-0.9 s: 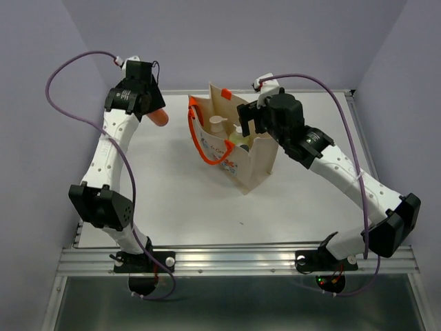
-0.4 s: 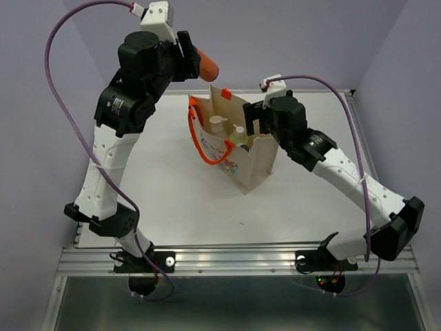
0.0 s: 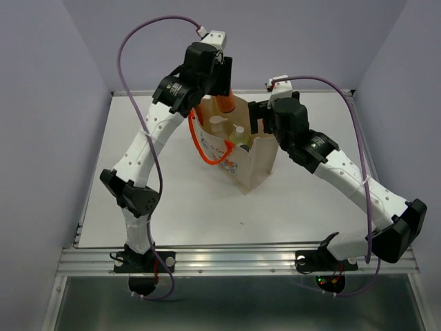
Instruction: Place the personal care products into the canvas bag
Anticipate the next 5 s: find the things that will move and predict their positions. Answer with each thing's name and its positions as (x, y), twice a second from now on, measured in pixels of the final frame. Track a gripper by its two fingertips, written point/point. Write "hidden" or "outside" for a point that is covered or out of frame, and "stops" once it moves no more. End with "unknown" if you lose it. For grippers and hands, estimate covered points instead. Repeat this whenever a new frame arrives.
orange pump bottle: (223, 97) (214, 109) (217, 102) (216, 98) (210, 100) (208, 113) (208, 122) hidden hidden (208, 125) (208, 125)
robot's left gripper: (210, 80)/(228, 83) (202, 90)/(220, 93) (206, 87)/(224, 89) (204, 80)/(222, 81) (197, 76)/(214, 77) (197, 89)/(213, 90) (197, 107)/(212, 107) (195, 114)/(210, 111) (193, 115)/(210, 111) (192, 109)/(212, 104) (193, 92)/(218, 87)
robot's right gripper: (253, 114)/(280, 108) (257, 124)/(281, 118) (256, 128)/(277, 123) (264, 125)/(282, 122) (271, 124)/(276, 124) (271, 124)/(275, 124) (271, 124)/(275, 124) (271, 124)/(275, 124) (271, 124)/(275, 124) (270, 125)/(275, 124) (266, 126)/(279, 124)

